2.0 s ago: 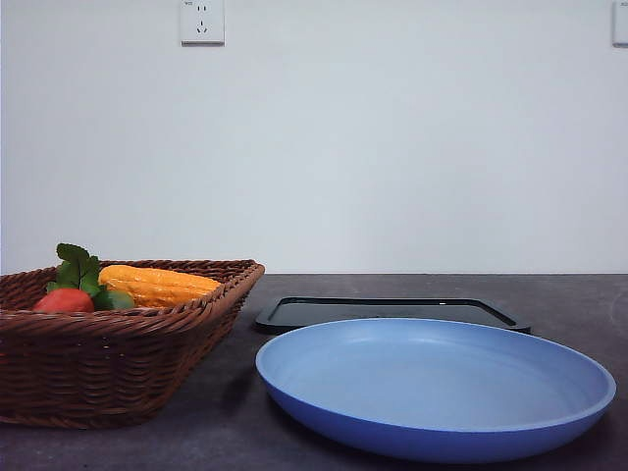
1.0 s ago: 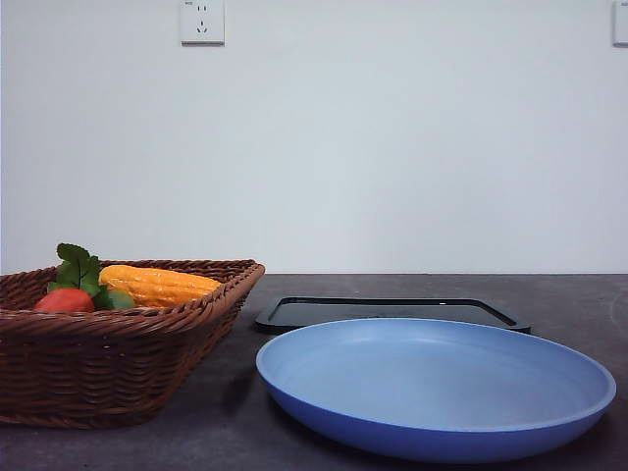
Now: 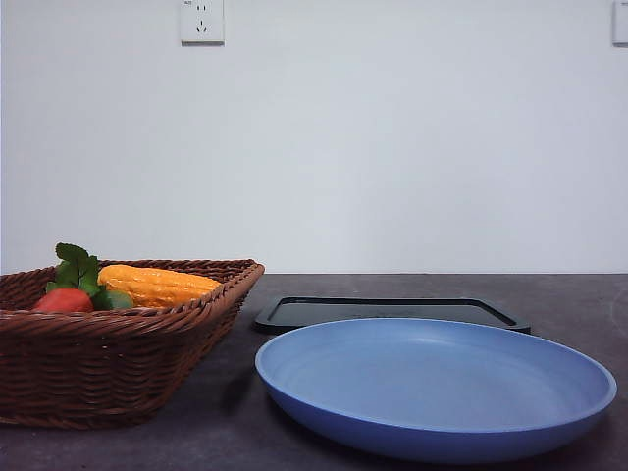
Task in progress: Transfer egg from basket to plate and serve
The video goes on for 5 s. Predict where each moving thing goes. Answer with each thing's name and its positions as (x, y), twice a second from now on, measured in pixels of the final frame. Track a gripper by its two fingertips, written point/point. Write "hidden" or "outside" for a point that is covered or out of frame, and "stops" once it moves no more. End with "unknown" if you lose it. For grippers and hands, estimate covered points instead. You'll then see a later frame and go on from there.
brown egg: hidden hidden hidden hidden hidden hidden hidden hidden (102, 337) (43, 347) (27, 351)
blue plate: (435, 388) (435, 388) (435, 388) (443, 385) (454, 382) (463, 374) (468, 364) stops
robot's left gripper: outside outside (3, 111)/(35, 68) (8, 107)/(40, 64) (6, 112)/(45, 57) (84, 141)/(127, 101) (127, 279)/(177, 268) (117, 361)/(168, 360) (129, 355)/(155, 356) (67, 377)/(107, 381) (23, 392)/(61, 398)
robot's right gripper: outside (624, 155)/(624, 155) (576, 251)/(613, 269) (538, 357)/(572, 375) (553, 382)/(553, 382) (576, 330)/(576, 330) (582, 326)/(582, 326) stops

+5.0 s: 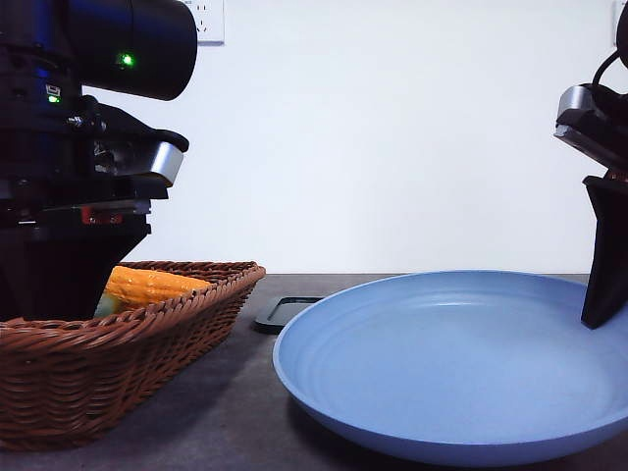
brown egg: (27, 351) (67, 305) (243, 134) (371, 184) (395, 288) (386, 308) (363, 254) (347, 270) (336, 284) (332, 288) (332, 288)
blue plate: (469, 367) (469, 367) (450, 344) (435, 320) (439, 330) (442, 327) (430, 268) (400, 273) (395, 292) (394, 298) (394, 298)
robot's left gripper: (23, 392)/(61, 398) (58, 353)/(84, 357) (255, 141)/(279, 127) (393, 207)/(428, 192) (409, 306)/(488, 294) (372, 216)/(452, 196) (276, 118)/(339, 91) (229, 119)/(284, 104) (226, 120)/(281, 106) (245, 117)/(285, 110) (240, 115)/(240, 115)
robot's right gripper: (582, 326)/(582, 326) (582, 326)/(582, 326) (563, 316)/(563, 316) (547, 304)/(547, 304) (553, 308)/(553, 308) (567, 316)/(567, 316) (531, 260)/(531, 260) (469, 273)/(469, 273) (452, 287)/(468, 297) (483, 246)/(502, 257) (511, 113)/(511, 113)

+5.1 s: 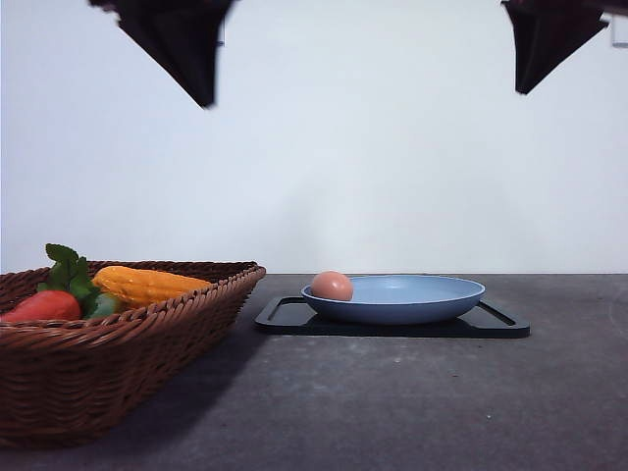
robot's left gripper: (225, 112)/(225, 112) (103, 9)/(103, 9) (36, 11)/(36, 11) outside outside outside outside stops
robot's right gripper: (511, 101)/(511, 101) (523, 72)/(523, 72) (574, 55)/(574, 55) outside outside outside outside outside outside outside outside

